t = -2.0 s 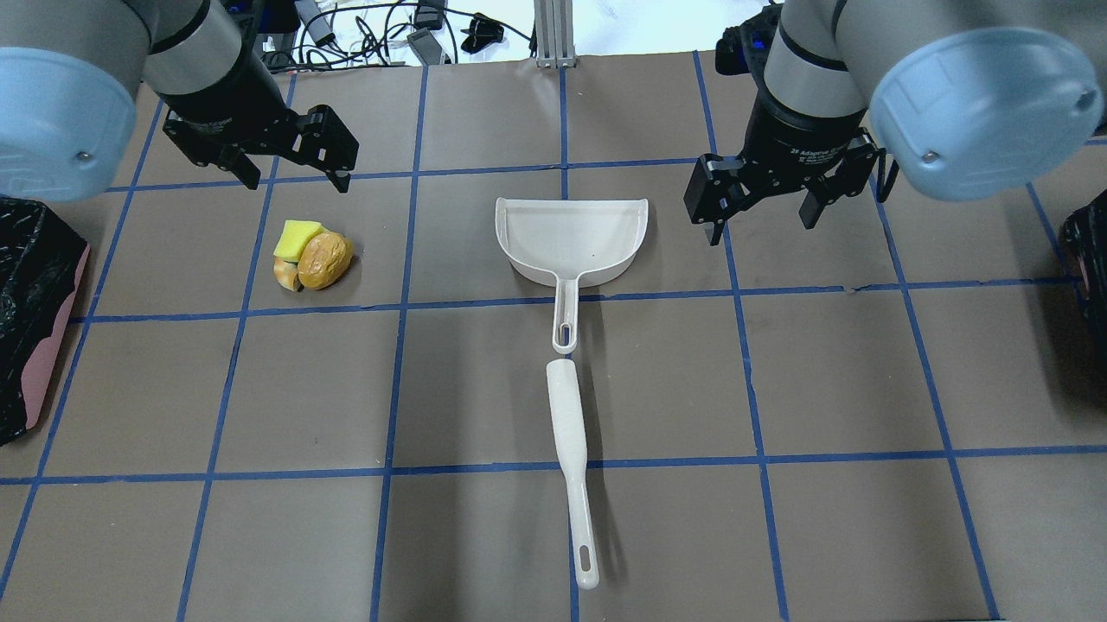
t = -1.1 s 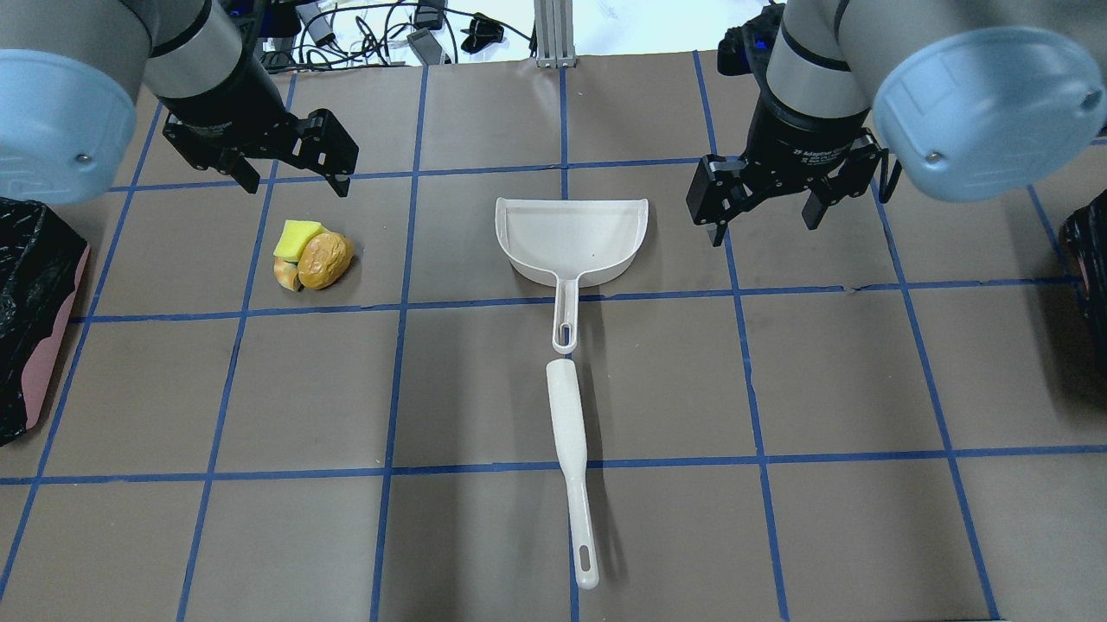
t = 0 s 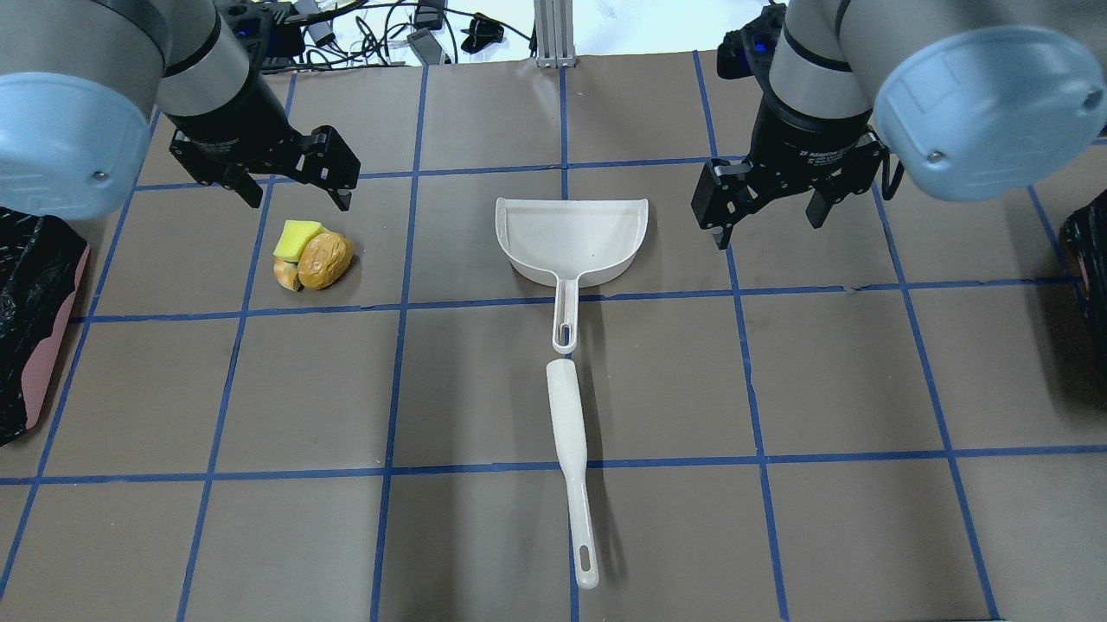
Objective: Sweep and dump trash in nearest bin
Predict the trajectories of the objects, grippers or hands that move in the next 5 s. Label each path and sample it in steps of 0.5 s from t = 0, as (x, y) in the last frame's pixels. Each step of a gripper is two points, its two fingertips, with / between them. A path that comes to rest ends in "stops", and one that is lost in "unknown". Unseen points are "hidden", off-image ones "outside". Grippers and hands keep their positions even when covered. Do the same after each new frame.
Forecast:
white dustpan: (571, 256) (571, 256) (571, 256) (571, 256) (571, 256) (571, 256) (571, 256) (571, 256) (577, 256) (599, 240) (572, 185)
robot's left gripper: (263, 201)/(345, 204) (267, 190)/(347, 192) (295, 148)/(369, 151) (384, 129)/(453, 131) (479, 161)/(545, 163) (529, 225)/(591, 233) (538, 285)/(600, 297) (539, 314)/(601, 327) (547, 323)/(593, 332) (561, 310)/(585, 315) (515, 222)/(538, 227)
robot's right gripper: (722, 241)/(809, 223) (722, 243)/(809, 225) (725, 272)/(814, 255) (713, 374)/(806, 362) (645, 462)/(729, 445) (584, 491)/(659, 476) (552, 504)/(618, 488) (552, 520)/(610, 505) (564, 531)/(598, 523) stops

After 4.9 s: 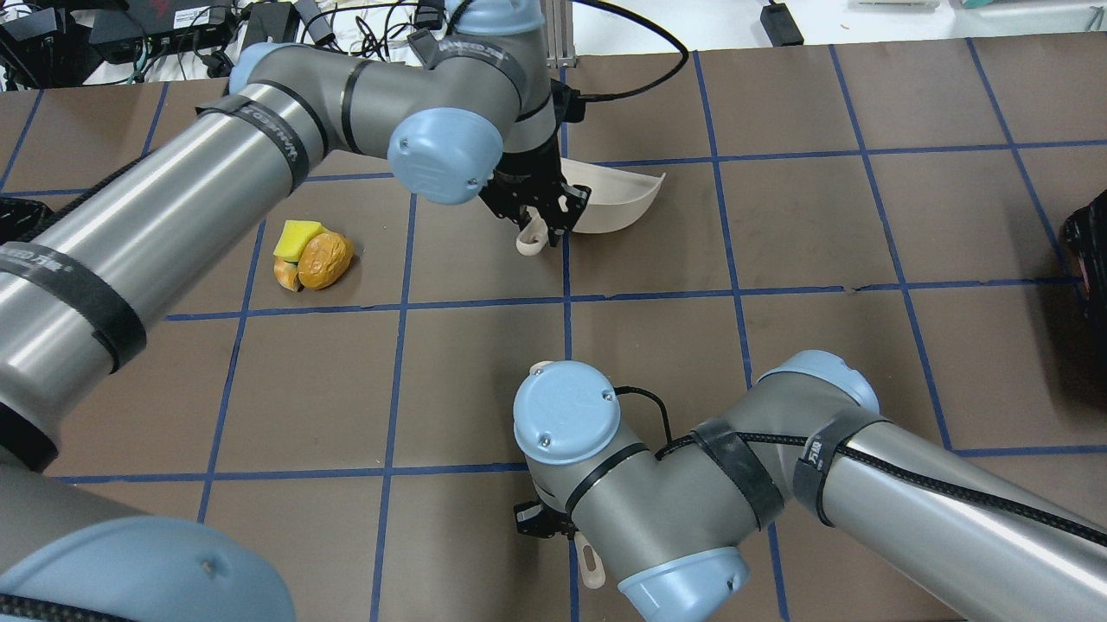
white dustpan: (586, 195) (500, 132) (364, 116) (208, 154) (156, 206) (160, 249) (173, 276) (185, 274) (194, 269) (203, 265) (208, 263)
white brush: (564, 468) (564, 461) (558, 421) (557, 353) (522, 277) (495, 250) (456, 243) (418, 241) (385, 245) (354, 253) (324, 259)
robot's left gripper: (528, 237)/(552, 241) (434, 171)/(456, 178) (275, 146)/(294, 157) (85, 175)/(97, 191) (3, 212)/(6, 231) (33, 234)/(29, 254) (57, 247)/(48, 266) (72, 247)/(65, 265) (88, 248)/(81, 267) (101, 245)/(95, 263) (102, 245)/(96, 263)
robot's right gripper: (572, 530)/(593, 525) (572, 523)/(593, 519) (560, 490)/(582, 486) (559, 432)/(581, 428) (524, 361)/(546, 358) (493, 331)/(513, 329) (446, 320)/(465, 320) (404, 313)/(422, 314) (356, 324)/(374, 326) (328, 329)/(346, 330) (301, 329)/(319, 331)

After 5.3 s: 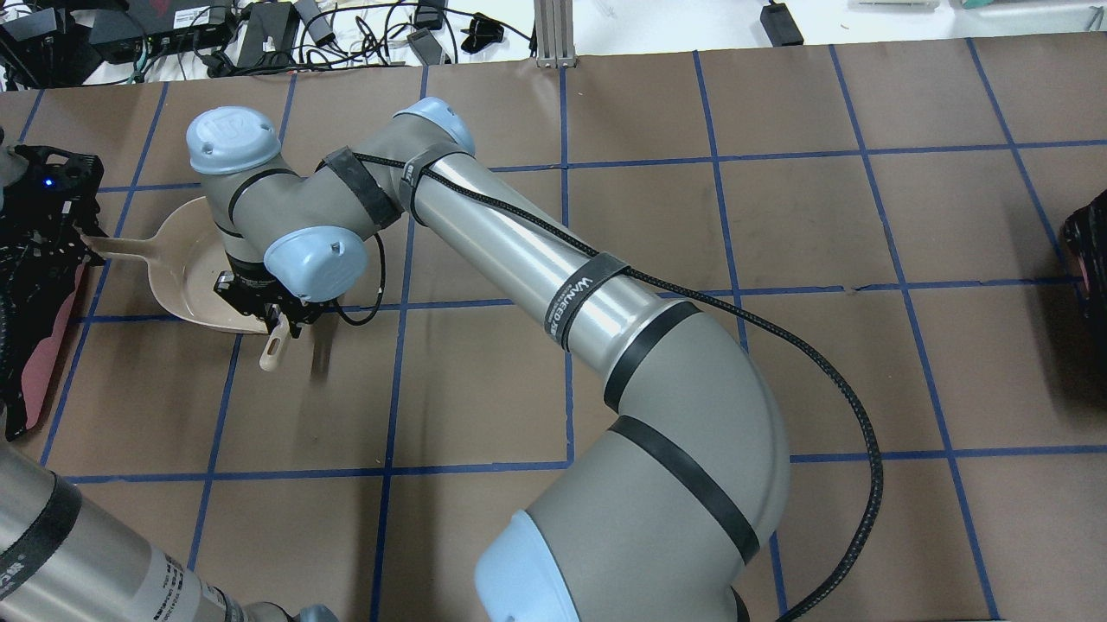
white dustpan: (208, 263) (208, 263) (208, 263) (208, 263) (209, 255) (214, 235) (208, 214) (102, 197) (9, 204) hidden hidden
white brush: (303, 261) (269, 266) (249, 265) (231, 264) (253, 260) (348, 252) (441, 249) (507, 291) (544, 351) (559, 402) (564, 417)
yellow sponge: hidden hidden hidden hidden hidden hidden (200, 181) (112, 166) hidden hidden hidden
golden-brown bread roll: hidden hidden hidden hidden hidden hidden (213, 223) (105, 218) (2, 249) hidden hidden
small tan food scrap: hidden hidden hidden hidden hidden hidden (243, 195) (125, 179) (3, 188) hidden hidden
robot's left gripper: (102, 244)/(96, 262) (101, 243)/(95, 261) (101, 243)/(95, 261) (101, 243)/(95, 261) (101, 242)/(95, 261) (117, 233)/(112, 252) (102, 221)/(100, 240) outside outside outside outside
robot's right gripper: (280, 329)/(299, 332) (242, 331)/(261, 335) (227, 337)/(246, 340) (187, 328)/(208, 332) (211, 324)/(233, 327) (313, 300)/(333, 302) (432, 326)/(451, 327) (503, 369)/(523, 368) (538, 420)/(559, 419) (553, 471)/(574, 471) (564, 477)/(584, 475)

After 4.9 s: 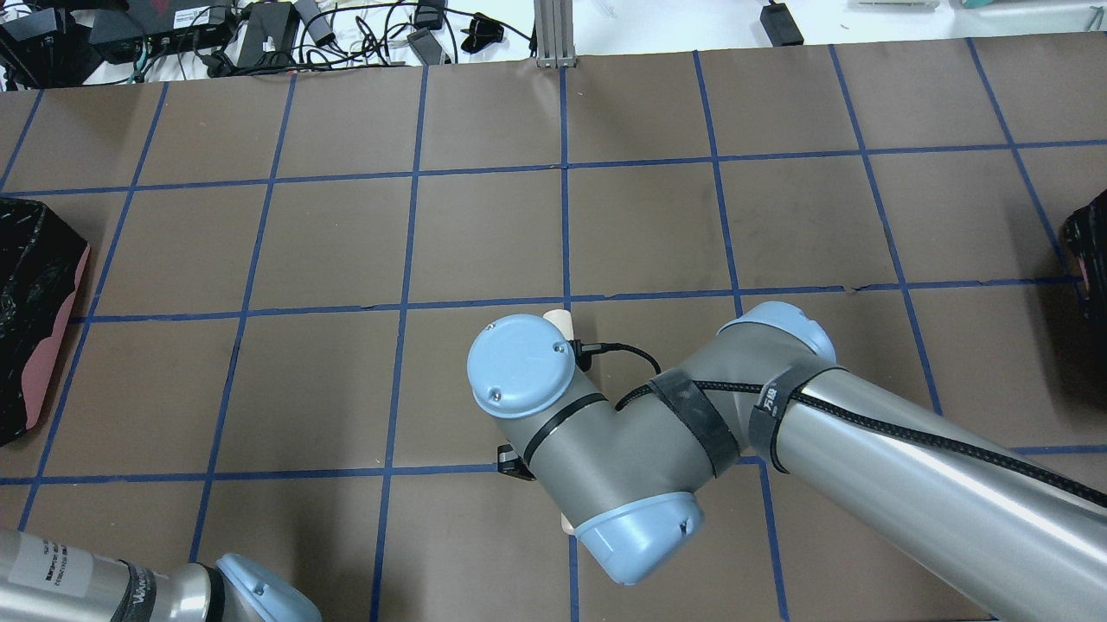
white dustpan: hidden hidden hidden hidden (22, 135) (99, 89) (199, 74) (297, 73) (377, 103) (457, 135) (522, 170)
robot's left gripper: outside outside outside outside outside outside (88, 124)/(105, 140) (206, 135)/(226, 145) (291, 143)/(313, 151) (392, 185)/(416, 189) (477, 235)/(501, 238)
robot's right gripper: (562, 477)/(582, 475) (567, 481)/(587, 478) (575, 487)/(595, 483) (571, 485)/(591, 482) (562, 480)/(596, 474) (557, 479)/(603, 470) (535, 462)/(609, 445) (549, 376)/(628, 356) (643, 262)/(728, 244) (718, 199)/(806, 183) (726, 179)/(815, 165)

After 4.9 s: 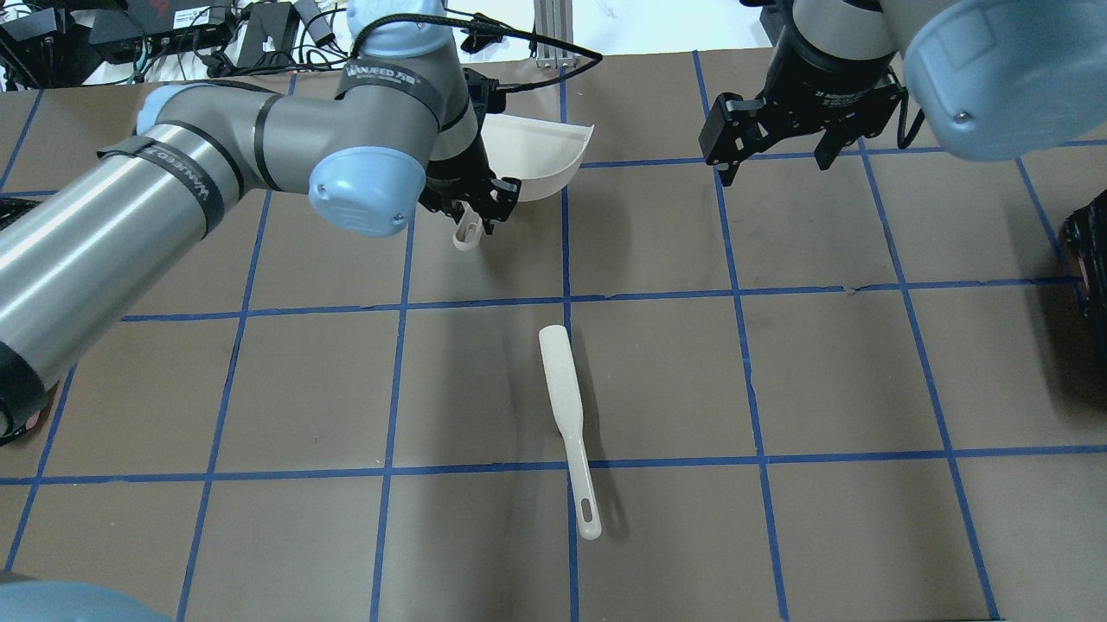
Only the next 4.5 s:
white dustpan: (514, 164) (558, 196) (576, 213) (580, 222) (585, 232) stops
robot's left gripper: (467, 227)/(491, 230) (521, 259)/(545, 262) (546, 275)/(568, 277) (552, 286)/(575, 287) (563, 290)/(592, 291) (530, 264)/(594, 267) (449, 222)/(514, 223) (305, 167)/(376, 166) (215, 178)/(296, 180) (215, 200)/(298, 201)

